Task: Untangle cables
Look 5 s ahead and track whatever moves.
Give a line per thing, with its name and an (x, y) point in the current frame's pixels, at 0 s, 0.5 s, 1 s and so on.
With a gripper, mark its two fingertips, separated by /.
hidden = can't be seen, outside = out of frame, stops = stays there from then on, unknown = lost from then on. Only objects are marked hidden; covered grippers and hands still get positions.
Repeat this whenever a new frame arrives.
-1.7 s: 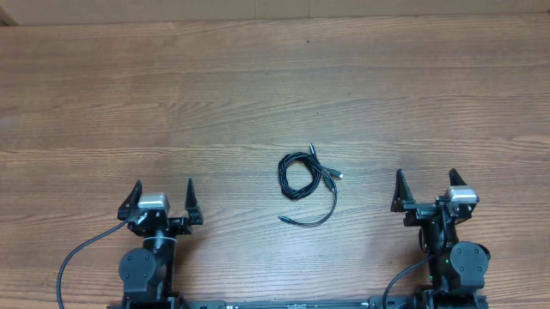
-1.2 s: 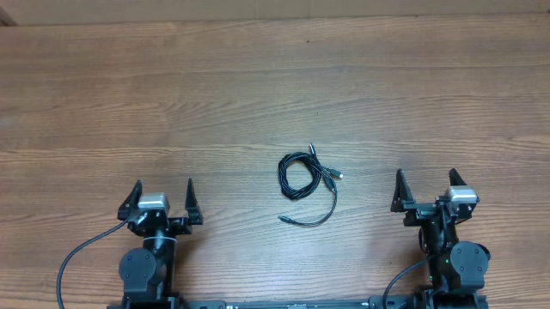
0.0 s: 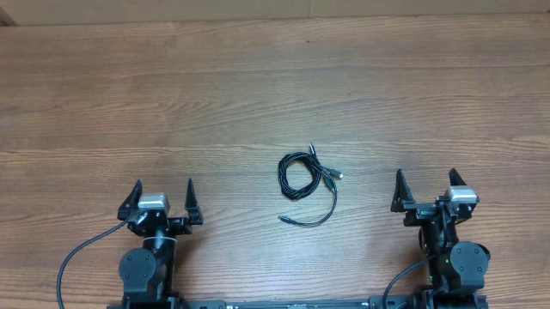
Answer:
robot's left gripper: (143, 182)/(189, 180) (143, 182)/(189, 180) (143, 182)/(189, 180) (143, 182)/(189, 180) (147, 181)/(193, 181) (159, 183)/(204, 187) (152, 174)/(201, 182) (172, 139)/(218, 148) (246, 118)/(286, 135) (258, 139)/(292, 149) (273, 150)/(302, 165)

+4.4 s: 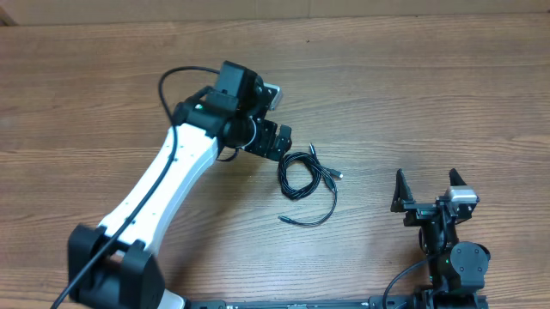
coiled black cables: (307, 180) (307, 180) (304, 179) (296, 179) (281, 171) (274, 166) (261, 176) (249, 157) (249, 155) (252, 161) (257, 167)
robot's left gripper: (255, 135)/(290, 145) (271, 149)/(303, 164) (278, 161)/(289, 166) (277, 166)/(279, 166) (238, 169)/(240, 169) (249, 168)/(250, 167) (236, 176)/(237, 176) (215, 152)/(217, 151) (205, 153)/(207, 153) (216, 161)/(217, 160) (225, 178)/(226, 177)

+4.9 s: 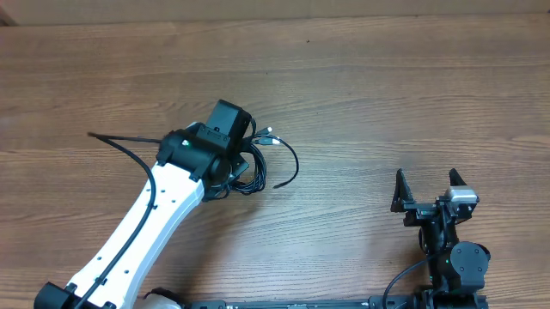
coiled black cables: (254, 165) (266, 176) (278, 188) (290, 199) (288, 208) (286, 216) (287, 220) (288, 223) (290, 226) (292, 209) (276, 181)
robot's left gripper: (223, 176)/(224, 175) (227, 185)/(229, 184) (246, 201)/(247, 200) (262, 214)/(263, 213) (264, 216)/(265, 214) (256, 232)/(273, 196) (238, 172)/(274, 180) (269, 188)/(285, 208) (279, 212)/(280, 214) (279, 202)/(279, 202) (260, 170)/(260, 170)

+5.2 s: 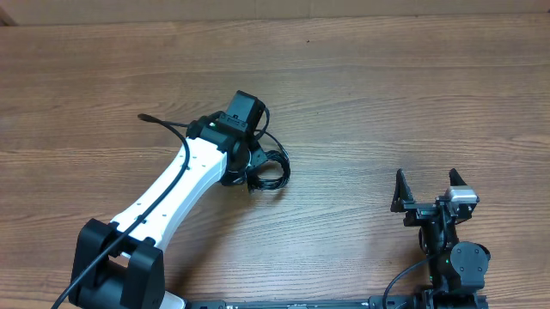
coiled black cables: (265, 168) (260, 185) (258, 190) (255, 195) (253, 201) (253, 201) (253, 201) (253, 201) (253, 201) (253, 200) (258, 196)
robot's left gripper: (249, 168)/(249, 168) (243, 192)/(245, 191) (237, 222)/(237, 222) (226, 221)/(256, 196) (226, 202)/(264, 190) (232, 174)/(273, 166) (232, 173)/(273, 167) (235, 164)/(275, 163) (238, 163)/(273, 161) (236, 185)/(263, 184) (240, 191)/(258, 191)

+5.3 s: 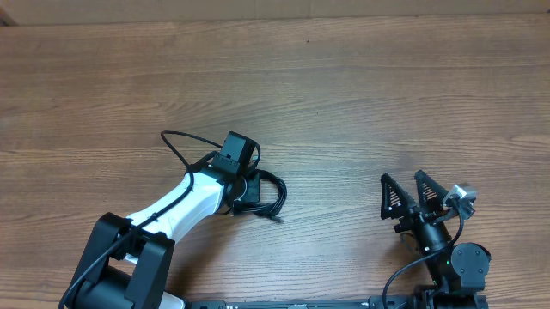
coiled black cables: (261, 193) (261, 193) (262, 193) (266, 194) (275, 197) (286, 196) (291, 192) (298, 190) (305, 190) (313, 190) (317, 191)
robot's left gripper: (247, 191)/(249, 191) (248, 191)/(248, 191) (248, 191)/(248, 191) (252, 191)/(252, 191) (264, 199)/(265, 199) (277, 196)/(277, 195) (287, 190)/(287, 190) (289, 173)/(289, 173) (293, 159)/(294, 159) (272, 129)/(272, 129) (269, 152)/(271, 151)
robot's right gripper: (386, 176)/(415, 173) (389, 167)/(413, 174) (361, 149)/(382, 165) (351, 157)/(369, 176) (351, 154)/(369, 172) (327, 175)/(346, 187) (309, 180)/(318, 182) (310, 182)/(314, 183) (310, 187)/(310, 187) (331, 199)/(332, 200) (315, 197)/(347, 209)

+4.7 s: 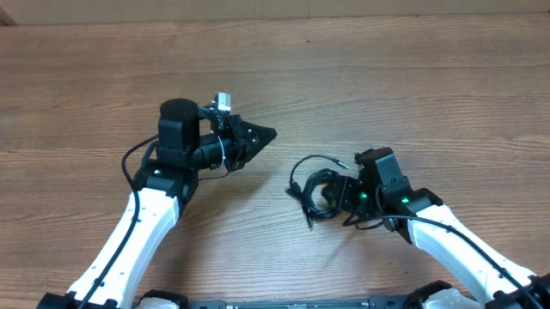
coiled black cables: (316, 190) (318, 191) (318, 191) (316, 188) (315, 186) (299, 177) (289, 177) (279, 175) (272, 176) (270, 181) (266, 180)
robot's left gripper: (275, 134)/(275, 134) (261, 163)/(263, 160) (266, 186)/(289, 178) (283, 196)/(304, 185) (304, 188)/(304, 188) (279, 175)/(279, 175) (274, 177)/(274, 176) (257, 167)/(257, 167) (262, 170)/(262, 170) (250, 180)/(251, 179) (246, 178)/(246, 178)
robot's right gripper: (324, 192)/(344, 199) (312, 198)/(342, 210) (311, 199)/(341, 211) (311, 199)/(341, 211) (310, 199)/(341, 211) (310, 199)/(341, 211) (310, 199)/(341, 211) (310, 199)/(341, 211) (310, 199)/(341, 211) (310, 198)/(340, 209) (305, 179)/(332, 192)

